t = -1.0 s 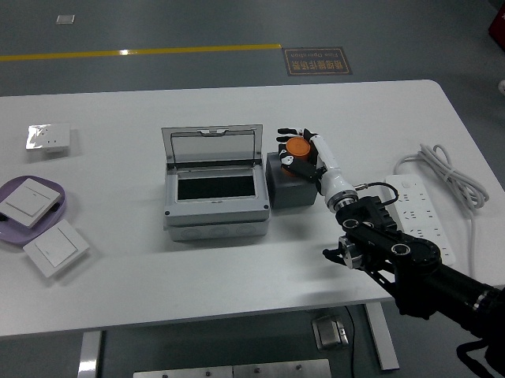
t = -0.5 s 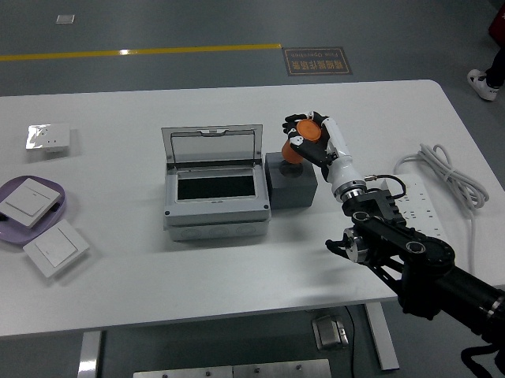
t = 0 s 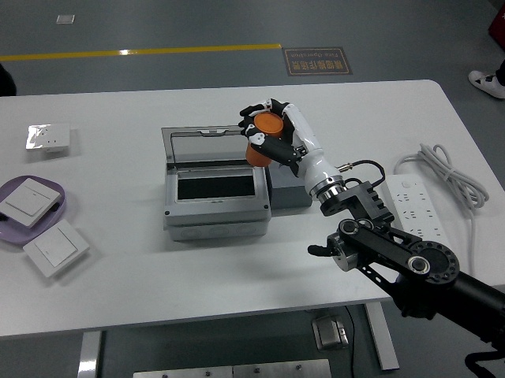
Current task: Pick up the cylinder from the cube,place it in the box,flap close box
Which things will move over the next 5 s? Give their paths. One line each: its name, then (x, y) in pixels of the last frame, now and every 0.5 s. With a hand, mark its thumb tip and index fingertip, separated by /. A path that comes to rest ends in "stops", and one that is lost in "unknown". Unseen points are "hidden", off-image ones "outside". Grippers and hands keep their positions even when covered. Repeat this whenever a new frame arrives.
orange cylinder: (263, 139) (196, 181) (205, 176) (216, 176) (204, 192) (200, 195) stops
transparent hinged box lid: (213, 146) (213, 146) (213, 146) (213, 146) (213, 146) (213, 146) (213, 146) (212, 153) (214, 177) (216, 182) (216, 182)
black and white robot hand: (246, 131)/(241, 113) (156, 179)/(160, 153) (178, 182)/(172, 164) (191, 178)/(180, 161) (174, 202)/(172, 159) (162, 154)/(166, 106) (208, 139)/(215, 107) (220, 151)/(225, 125) (214, 189)/(213, 162) (249, 157)/(249, 130) (336, 105)/(340, 78)
human hand on the left: outside outside outside outside outside outside (186, 127)/(165, 168) (186, 131)/(164, 169) (176, 126)/(158, 158) (140, 78)/(135, 107) outside
human hand on the right: outside (88, 9)/(99, 19) (232, 10)/(236, 19) (245, 84)/(256, 88) (312, 82)/(322, 86) (296, 77)/(303, 83) (258, 112)/(275, 137) (244, 127)/(266, 156) (249, 132)/(269, 145) (223, 99)/(228, 106) (66, 92)/(57, 97)

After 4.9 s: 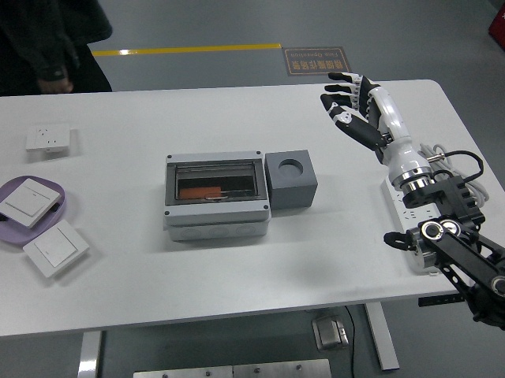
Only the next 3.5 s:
black and white robot hand: (325, 102)/(328, 76) (379, 118)/(389, 89) (406, 132)/(423, 104) (395, 133)/(407, 106) (394, 127)/(403, 100) (395, 120)/(404, 93) (396, 116)/(405, 88) (398, 115)/(406, 87)

